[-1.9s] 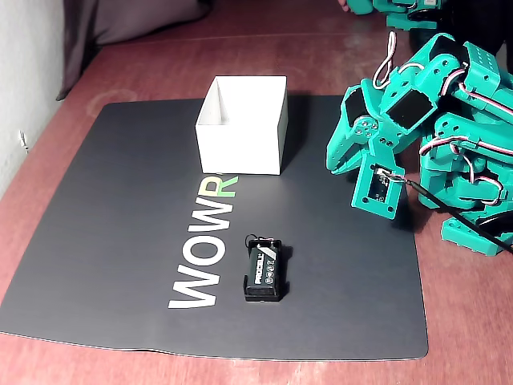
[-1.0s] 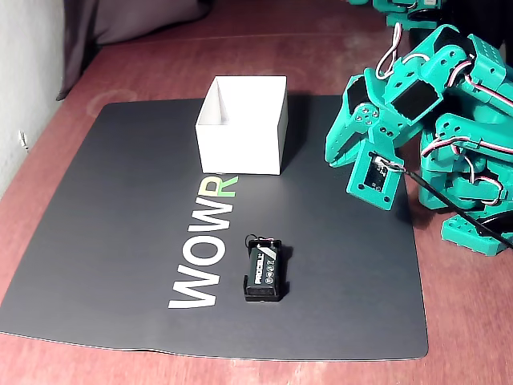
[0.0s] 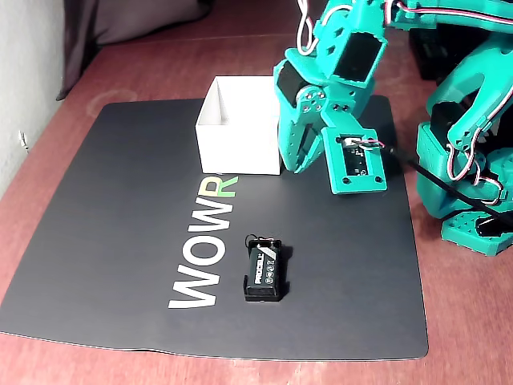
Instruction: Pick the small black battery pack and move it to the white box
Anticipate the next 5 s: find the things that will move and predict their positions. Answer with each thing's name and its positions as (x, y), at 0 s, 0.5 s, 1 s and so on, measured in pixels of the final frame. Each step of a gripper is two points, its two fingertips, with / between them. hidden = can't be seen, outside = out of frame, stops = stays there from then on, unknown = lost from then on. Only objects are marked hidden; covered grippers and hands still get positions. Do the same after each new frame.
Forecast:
gripper: (284, 176)/(284, 176) (249, 200)/(249, 200) (240, 218)/(240, 218) (248, 221)/(248, 221) (250, 225)/(250, 224) (263, 244)/(262, 234) (269, 257)/(268, 239) (272, 262)/(275, 245) (257, 272)/(261, 254) (263, 272)/(267, 253) (269, 278)/(273, 259)

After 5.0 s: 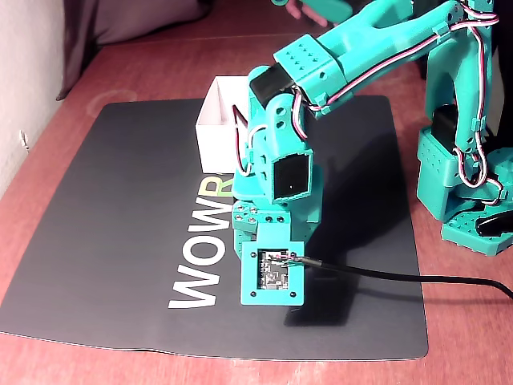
small black battery pack: hidden hidden hidden hidden hidden (256, 233) (248, 196) (242, 153) (241, 126) (237, 105) (240, 82)
gripper: (269, 278)/(273, 259) (274, 281)/(277, 262) (279, 284)/(282, 265) (278, 284)/(279, 271) (275, 280)/(276, 268) (253, 256)/(254, 244) (243, 207)/(244, 196) (231, 158)/(234, 148) (233, 132)/(237, 123) (228, 109)/(232, 100) (233, 84)/(237, 75)

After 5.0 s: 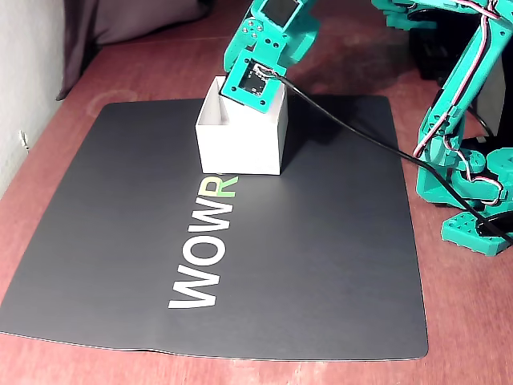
small black battery pack: (240, 82) (240, 83) (239, 83) (244, 93) (226, 123) stops
gripper: (233, 84)/(237, 75) (233, 87)/(238, 78) (231, 86)/(235, 77) (237, 96)/(242, 86) (242, 103)/(249, 83) (241, 102)/(249, 82) (199, 98)/(205, 76) (231, 174)/(226, 149) (264, 185)/(257, 161) (302, 182)/(298, 172) (321, 185)/(320, 182)

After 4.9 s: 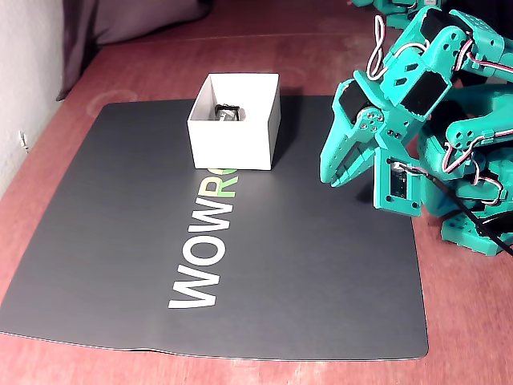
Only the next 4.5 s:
gripper: (321, 185)/(320, 182) (322, 191)/(321, 188) (324, 195)/(323, 192) (328, 203)/(326, 201) (329, 210)/(328, 208) stops

